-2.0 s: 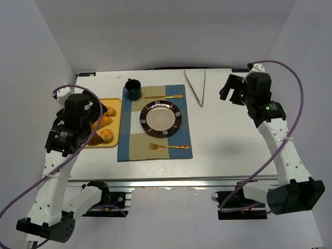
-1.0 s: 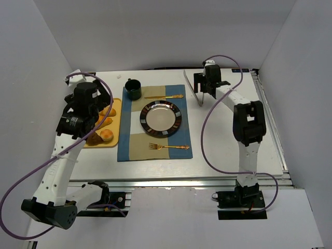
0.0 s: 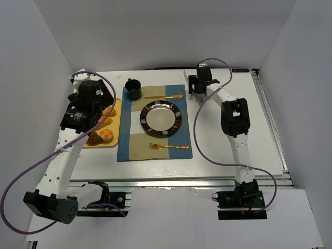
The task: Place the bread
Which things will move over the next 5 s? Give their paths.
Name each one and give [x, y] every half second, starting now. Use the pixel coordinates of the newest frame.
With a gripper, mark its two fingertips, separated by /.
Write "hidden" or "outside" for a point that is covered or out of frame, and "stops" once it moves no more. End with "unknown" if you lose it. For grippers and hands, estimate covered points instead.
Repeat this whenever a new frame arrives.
metal tongs: [197, 87] [199, 87] [163, 83] [133, 112] [126, 128] [126, 134] [129, 135] [135, 117] [173, 112] [175, 115] [170, 112]
round bread roll: [106, 135] [106, 135] [106, 135] [106, 135] [106, 135] [106, 135] [109, 131] [116, 107] [160, 102] [163, 106] [159, 109]
robot's left gripper: [89, 106]/[107, 97] [87, 107]/[106, 98] [80, 97]/[99, 87] [71, 102]/[91, 89] [70, 103]/[90, 91] stops
robot's right gripper: [192, 91]/[205, 91] [197, 89]/[204, 89] [168, 76]/[176, 73] [128, 122]/[134, 117] [127, 134]/[133, 127] [126, 140]/[132, 133] [129, 141]/[134, 136] [135, 122]/[139, 119] [174, 116]/[179, 114] [173, 120]/[181, 117] [170, 116]/[179, 112]

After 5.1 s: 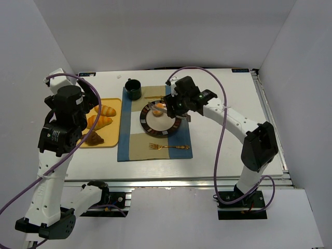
metal tongs: [169, 112] [133, 119] [119, 136] [118, 138] [118, 137] [126, 126] [165, 126] [175, 135] [178, 133] [196, 107] [204, 92]
dark brown croissant: [93, 139] [93, 139] [93, 139] [92, 138] [91, 134] [98, 119] [142, 113] [153, 123] stops
robot's left gripper: [70, 104]/[90, 93] [69, 102]/[90, 91] [69, 102]/[90, 91] [69, 104]/[90, 93] [69, 106]/[90, 96] [66, 98]/[88, 88] [71, 97]/[93, 87] [71, 98]/[92, 89] [73, 98]/[93, 88] [76, 95]/[97, 86] [82, 89]/[102, 81]
robot's right gripper: [168, 115]/[176, 110] [129, 127]/[135, 121] [119, 141]/[124, 134] [120, 144]/[124, 138] [119, 140]/[120, 138] [131, 126]/[133, 124] [168, 129]/[170, 127] [176, 139]/[179, 137] [175, 137]/[183, 134] [194, 104]/[203, 104] [200, 99]/[209, 99]

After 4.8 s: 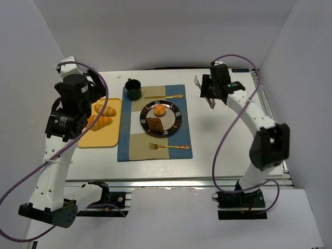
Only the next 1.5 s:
robot's left gripper: [80, 92]/[100, 84] [81, 89]/[101, 80] [78, 92]/[99, 83] [82, 100]/[102, 90]
robot's right gripper: [202, 94]/[211, 95] [199, 95]/[209, 96] [200, 93]/[214, 93] [214, 111]/[230, 114]

